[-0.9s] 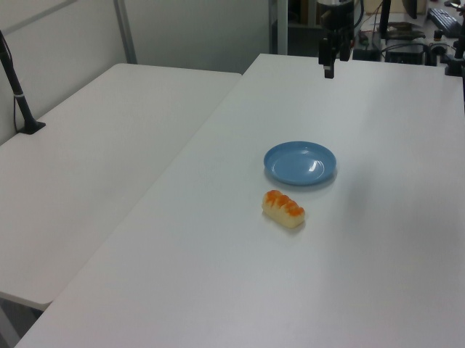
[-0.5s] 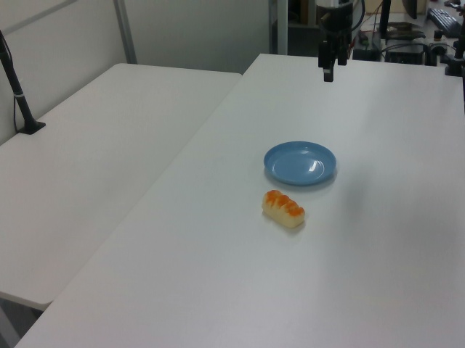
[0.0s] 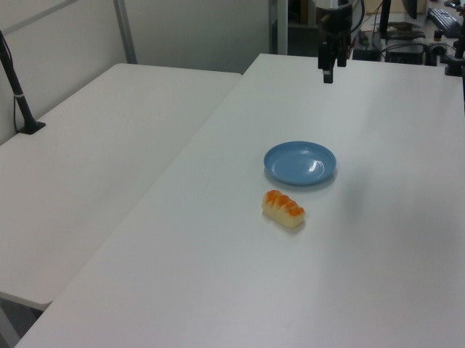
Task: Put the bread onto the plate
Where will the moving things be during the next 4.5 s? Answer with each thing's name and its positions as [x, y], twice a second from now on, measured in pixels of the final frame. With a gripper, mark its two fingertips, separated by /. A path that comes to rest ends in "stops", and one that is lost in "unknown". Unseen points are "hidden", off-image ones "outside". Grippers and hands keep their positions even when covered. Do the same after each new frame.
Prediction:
bread loaf: [283, 209] [283, 209] [283, 209] [283, 209] [284, 209] [284, 209] [285, 195] [294, 148] [300, 156] [302, 162]
gripper: [341, 67]/[328, 82] [341, 67]/[328, 82] [340, 68]/[328, 83] [329, 88]/[314, 103] [299, 169]/[277, 186] [295, 201]/[275, 219] [284, 205]/[280, 209] [296, 142]/[294, 145] [307, 152]/[301, 162] [307, 122]/[293, 140]

